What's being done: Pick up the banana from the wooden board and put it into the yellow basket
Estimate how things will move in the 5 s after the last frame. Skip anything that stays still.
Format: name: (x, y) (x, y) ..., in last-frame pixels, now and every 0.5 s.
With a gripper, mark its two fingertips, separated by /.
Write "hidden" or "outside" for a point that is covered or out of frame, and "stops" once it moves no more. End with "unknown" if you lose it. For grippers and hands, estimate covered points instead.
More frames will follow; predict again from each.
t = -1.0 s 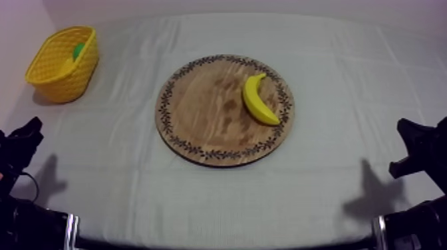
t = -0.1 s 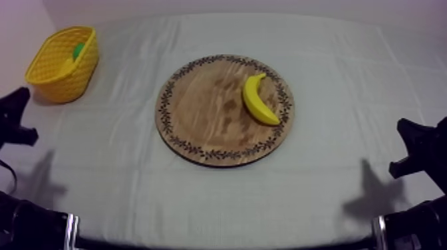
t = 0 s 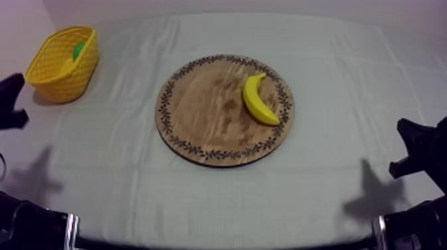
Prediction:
robot's left gripper: (20, 79)/(21, 80) outside outside (155, 10)/(157, 11) (189, 35)/(194, 36) (209, 54)/(222, 56) (200, 75)/(238, 80) (214, 80)/(249, 82) (222, 86)/(254, 88) (228, 84)/(257, 84) (226, 90)/(251, 90)

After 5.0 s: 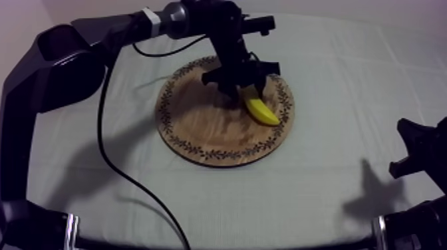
yellow banana: (258, 101) (250, 103) (201, 56) (152, 9) hidden (43, 20) (53, 48) (64, 67) stops
robot's left gripper: (226, 90)/(251, 90) (227, 89)/(243, 90) (204, 44)/(220, 43) outside outside (26, 15)/(38, 8) (32, 49)/(46, 42) (20, 36)/(42, 24) (10, 26)/(27, 18) (9, 74)/(23, 71) (22, 121)/(35, 122)

